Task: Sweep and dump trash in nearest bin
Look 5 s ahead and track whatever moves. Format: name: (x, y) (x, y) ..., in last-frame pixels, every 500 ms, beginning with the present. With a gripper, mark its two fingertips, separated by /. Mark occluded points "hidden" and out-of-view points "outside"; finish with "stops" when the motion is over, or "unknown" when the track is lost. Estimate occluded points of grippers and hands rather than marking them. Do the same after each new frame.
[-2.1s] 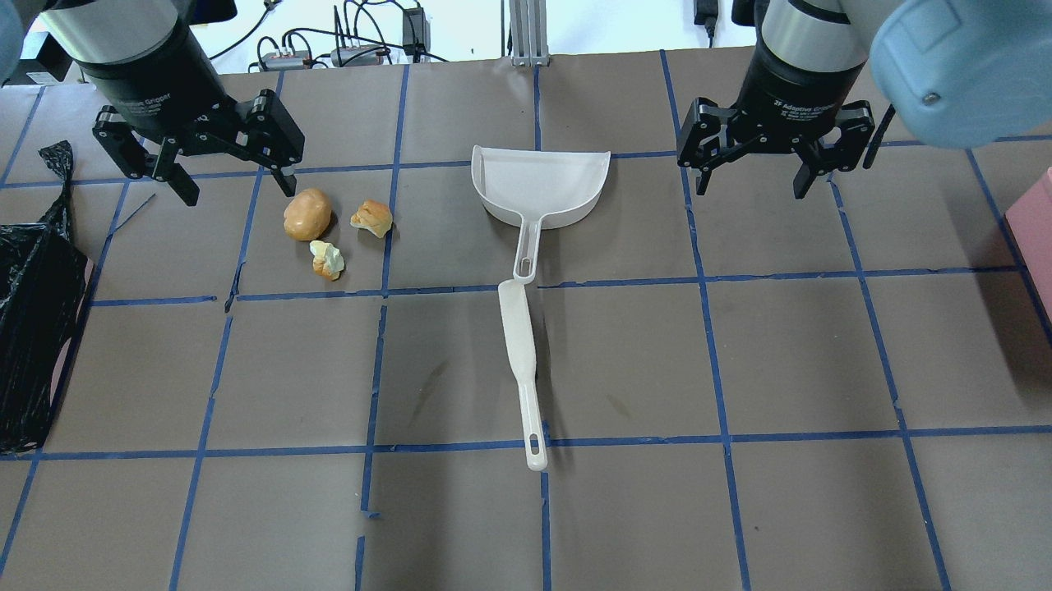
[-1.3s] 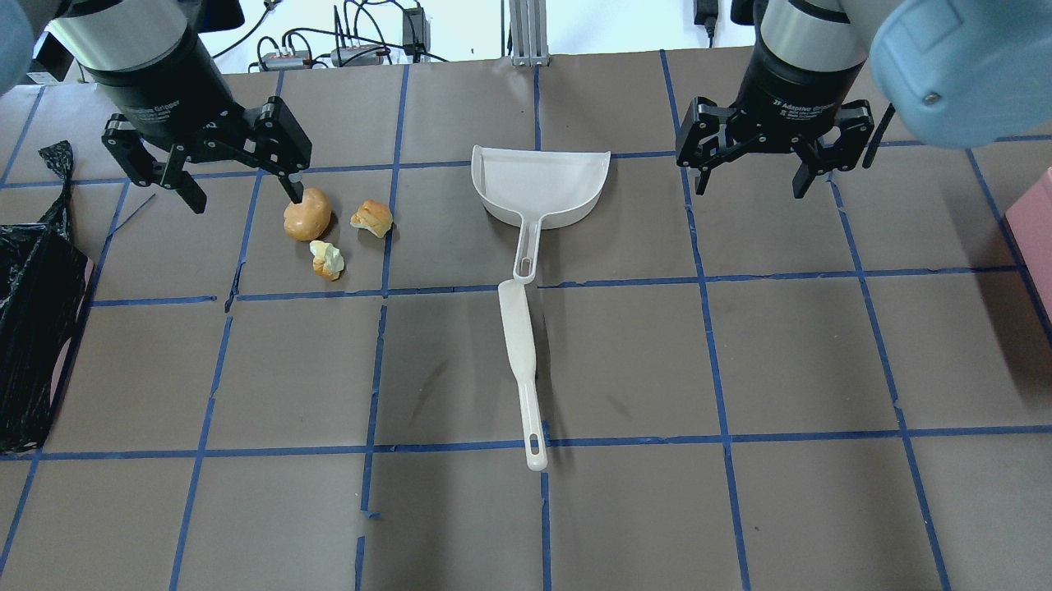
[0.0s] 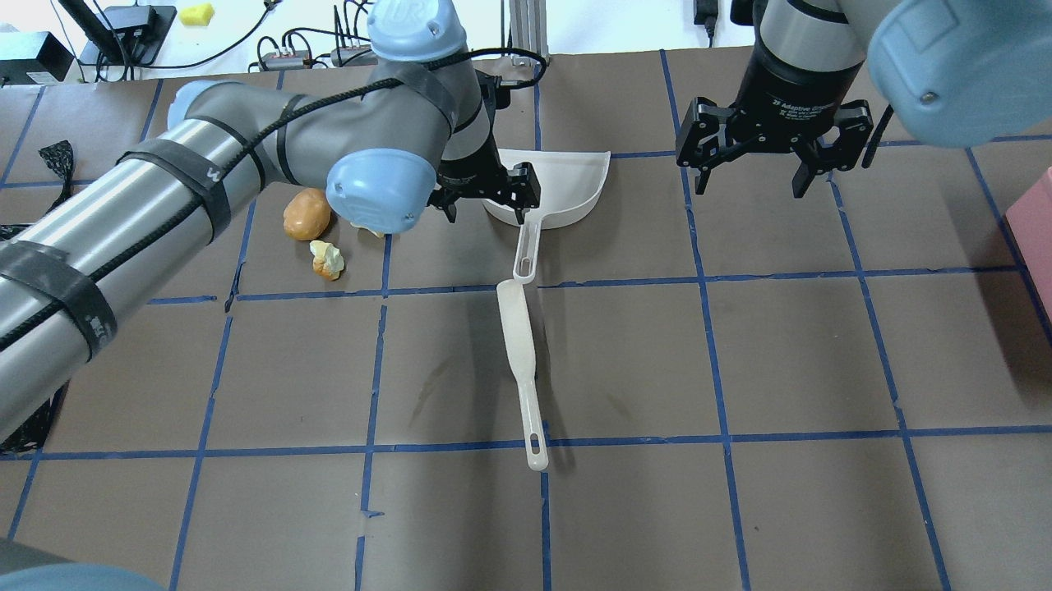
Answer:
white dustpan: (537, 194) (537, 194) (541, 191) (544, 187) (543, 180) (505, 140) (424, 123) (353, 138) (286, 164) (218, 190) (198, 208)
robot's left gripper: (459, 220)/(522, 220) (496, 251)/(555, 254) (506, 265)/(562, 269) (518, 270)/(551, 272) (523, 254)/(544, 256) (460, 211)/(481, 214) (353, 185)/(372, 193) (243, 186)/(256, 200) (149, 202)/(154, 219) (86, 217)/(86, 235) (75, 213)/(72, 230)
robot's right gripper: (702, 187)/(792, 190) (702, 187)/(792, 191) (702, 188)/(792, 191) (702, 187)/(792, 191) (702, 187)/(792, 191) (702, 188)/(792, 191) (706, 186)/(797, 189) (716, 205)/(807, 209) (691, 240)/(780, 247) (593, 260)/(673, 271) (523, 354)/(597, 347)

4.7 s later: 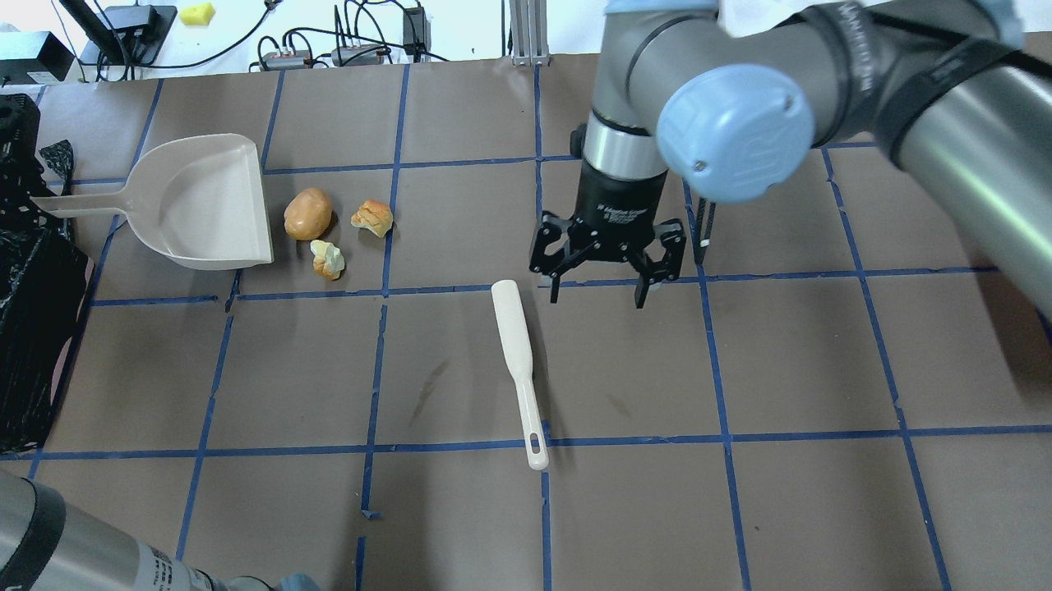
white dustpan: (187, 202) (206, 214) (222, 224) (233, 232) (243, 241) stops
white hand brush: (523, 364) (523, 364) (523, 364) (523, 364) (523, 364) (523, 364) (522, 364) (520, 364) (518, 356) (513, 339) (496, 316)
robot's left gripper: (67, 214)/(65, 231) (94, 212)/(90, 229) (115, 223)/(111, 240) (127, 233)/(123, 249) (136, 240)/(131, 256) stops
robot's right gripper: (557, 300)/(634, 304) (511, 391)/(581, 380) (502, 438)/(567, 424) (507, 433)/(557, 422) (504, 420)/(561, 409) (504, 421)/(560, 412) (512, 431)/(557, 423) (524, 432)/(543, 428) (525, 430)/(543, 426) (509, 400)/(528, 400) (459, 372)/(475, 382)

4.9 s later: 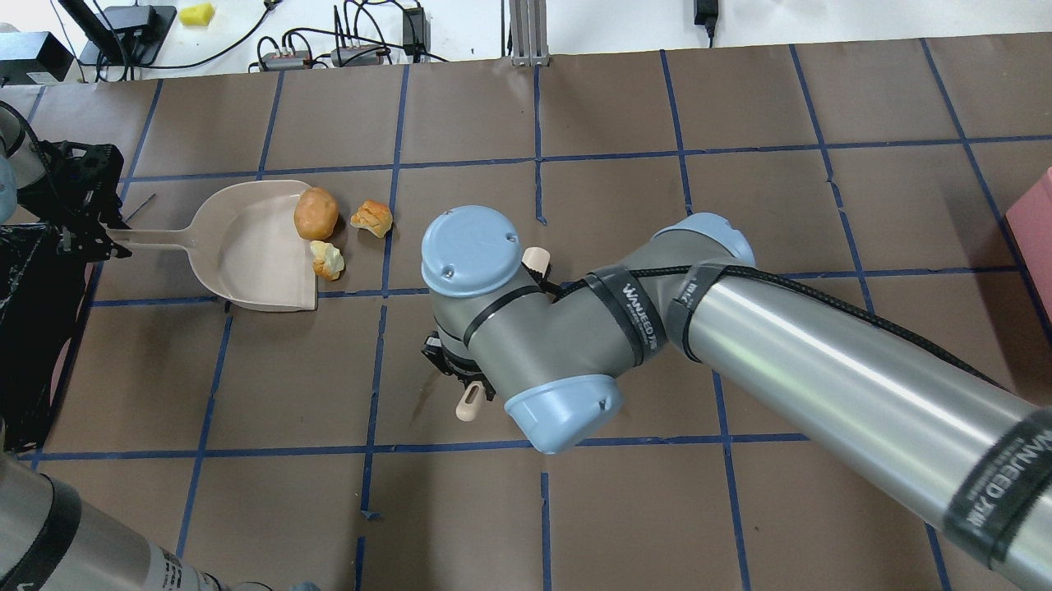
white dustpan: (247, 246) (247, 246) (247, 246) (247, 245) (247, 245) (249, 242) (257, 234) (260, 233) (251, 227) (198, 208) (108, 190)
white hand brush: (506, 325) (469, 293) (428, 270) (382, 266) (336, 263) (307, 264) (301, 252) (344, 254) (422, 300) (489, 346) (533, 375)
round brown bun: (316, 213) (316, 213) (312, 211) (302, 206) (293, 200) hidden hidden (256, 201) (244, 195) (185, 179) (85, 170)
golden bread chunk: (371, 218) hidden hidden hidden hidden hidden hidden (266, 236) (254, 229) (200, 212) (109, 199)
pale bread chunk: (327, 259) (327, 259) (327, 259) hidden hidden hidden (269, 266) (280, 267) (269, 259) (221, 237) (139, 217)
robot's left gripper: (138, 243)/(133, 261) (141, 246)/(136, 263) (140, 246)/(136, 263) (139, 245)/(135, 262) (138, 244)/(134, 261) (139, 243)/(136, 261) (153, 244)/(150, 261) (158, 243)/(156, 260) (150, 246)/(148, 263) (113, 243)/(114, 259) (3, 261)/(9, 276)
robot's right gripper: (476, 384)/(493, 391) (419, 331)/(430, 343) (371, 298)/(381, 310) (322, 309)/(333, 319) (324, 335)/(340, 335) (328, 337)/(345, 331) (313, 327)/(330, 321) (345, 333)/(363, 330) (419, 372)/(437, 371) (512, 430)/(531, 430) (532, 445)/(551, 445)

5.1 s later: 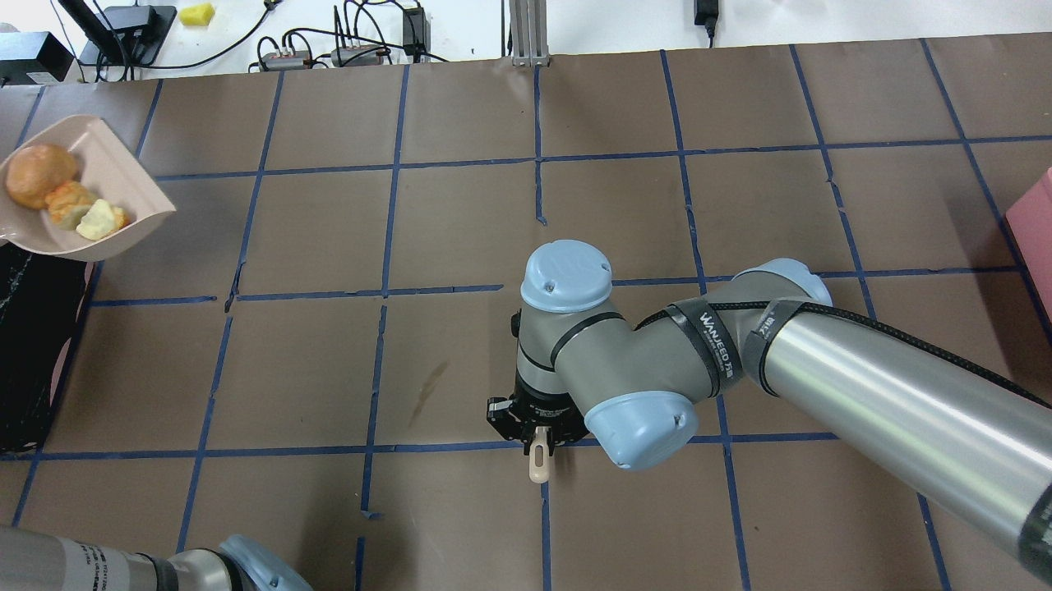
white dustpan: (69, 192) (10, 267) (2, 343) hidden hidden hidden hidden hidden hidden hidden hidden
robot's right gripper: (530, 446)/(549, 447) (521, 444)/(553, 446) (501, 425)/(567, 429) (545, 315)/(616, 320) (660, 206)/(744, 196) (709, 171)/(795, 152) (709, 181)/(793, 161) (706, 181)/(789, 160) (702, 179)/(784, 158) stops

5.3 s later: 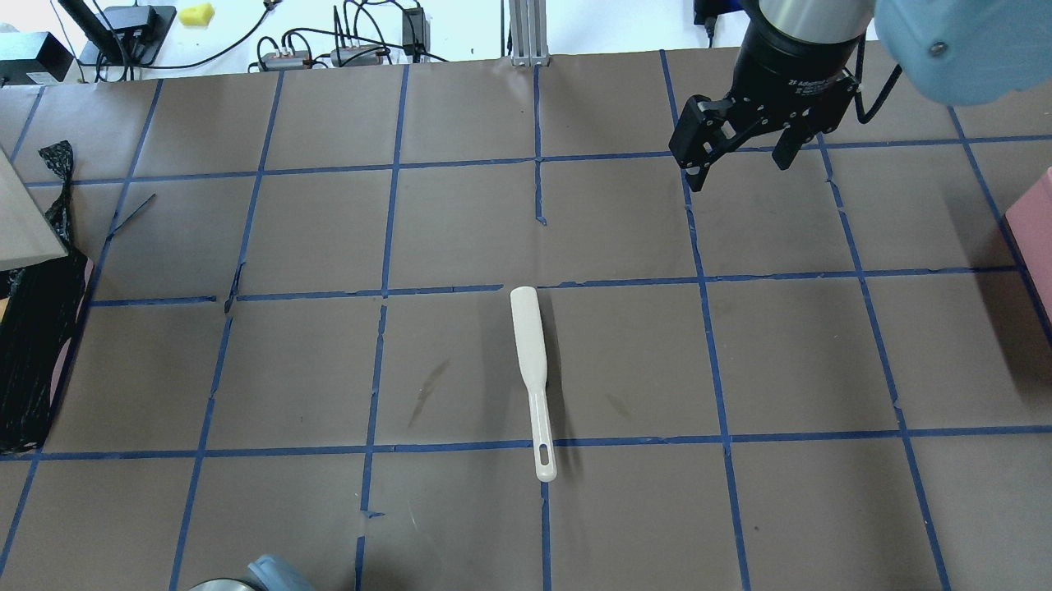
white dustpan: (7, 215) (103, 170) (211, 136) (316, 128) (382, 128) (425, 130) (455, 132) (469, 139) (475, 147) (481, 152) (483, 155)
robot's left gripper: outside outside (85, 175)/(101, 192) (232, 174)/(251, 186) (321, 185)/(341, 193) (376, 193)/(397, 198) (417, 193)/(438, 197) (433, 207)/(454, 210) (439, 211)/(460, 214) (445, 217)/(466, 219) (446, 219)/(466, 221)
robot's right gripper: (695, 183)/(776, 163) (698, 190)/(779, 170) (697, 197)/(777, 177) (696, 200)/(777, 180) stops

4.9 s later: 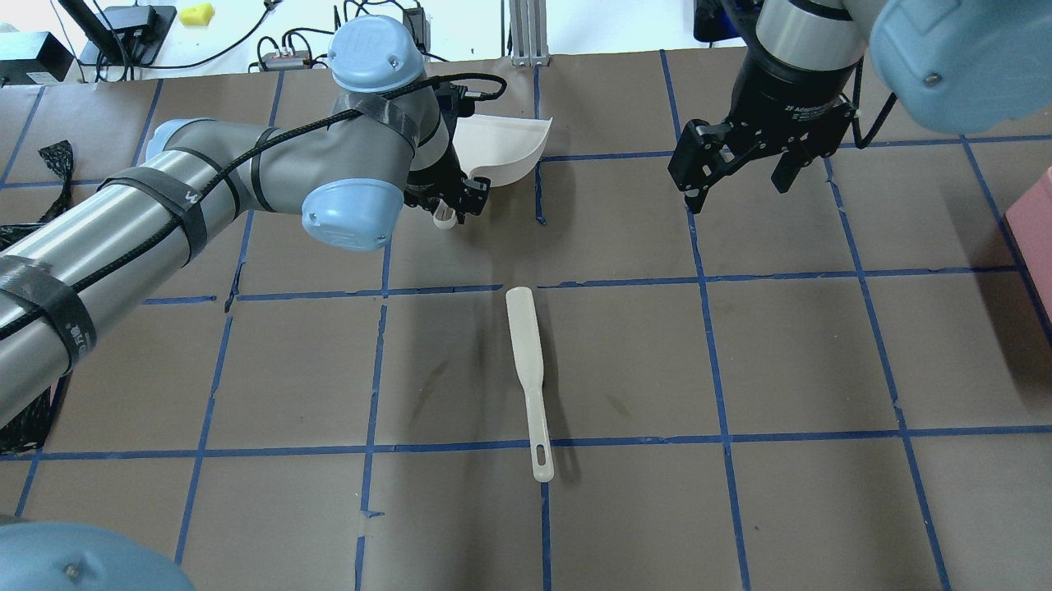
white dustpan: (482, 154) (486, 156) (496, 162) (520, 176) (533, 187) (531, 196) stops
robot's left gripper: (446, 218)/(466, 221) (446, 219)/(467, 221) (465, 226)/(486, 228) (499, 246)/(520, 248) (508, 256)/(529, 257) (495, 252)/(540, 252) (449, 224)/(510, 220) (352, 217)/(422, 208) (256, 198)/(341, 192) (224, 192)/(315, 188) (224, 193)/(315, 188)

